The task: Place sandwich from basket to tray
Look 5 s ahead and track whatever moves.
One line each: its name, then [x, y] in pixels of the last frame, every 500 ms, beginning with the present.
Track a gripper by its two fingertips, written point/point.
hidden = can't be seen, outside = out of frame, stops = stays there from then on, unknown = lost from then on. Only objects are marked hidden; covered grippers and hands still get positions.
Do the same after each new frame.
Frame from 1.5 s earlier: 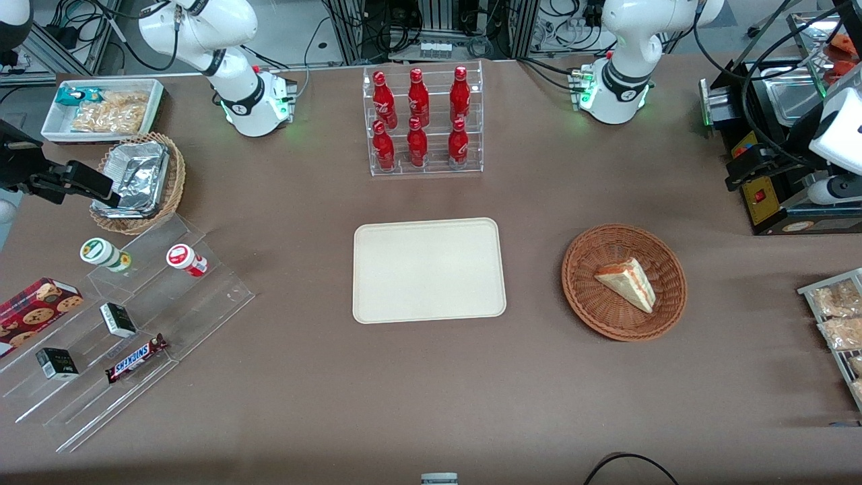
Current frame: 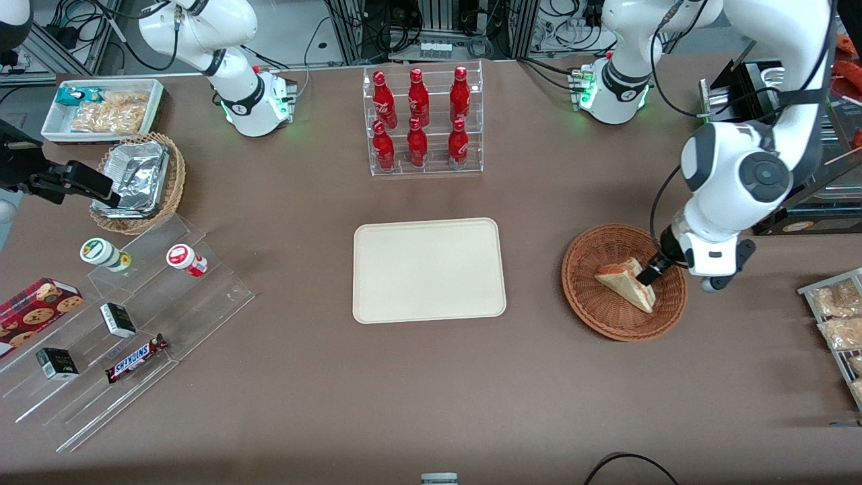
triangular sandwich: [628, 284] [628, 284] [628, 284] [631, 286] [582, 277] [533, 270] [487, 266] [442, 262] [432, 263] stops
right gripper: [641, 280]/[652, 286] [627, 280]/[644, 287] [619, 285]/[641, 284] [628, 283]/[646, 280] [577, 270]/[595, 276] [524, 261]/[543, 272] [479, 261]/[497, 267] [433, 261]/[452, 261] [422, 266]/[441, 264] [422, 261]/[448, 260] [466, 240]/[496, 240]

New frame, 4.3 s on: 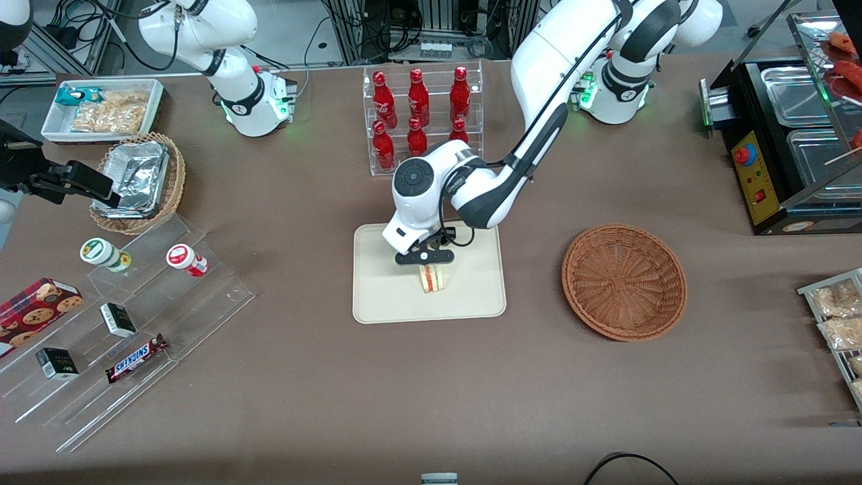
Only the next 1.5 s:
right gripper: [420, 268]/[440, 267] [426, 252]/[458, 251] [525, 222]/[551, 225] [626, 192]/[646, 198]

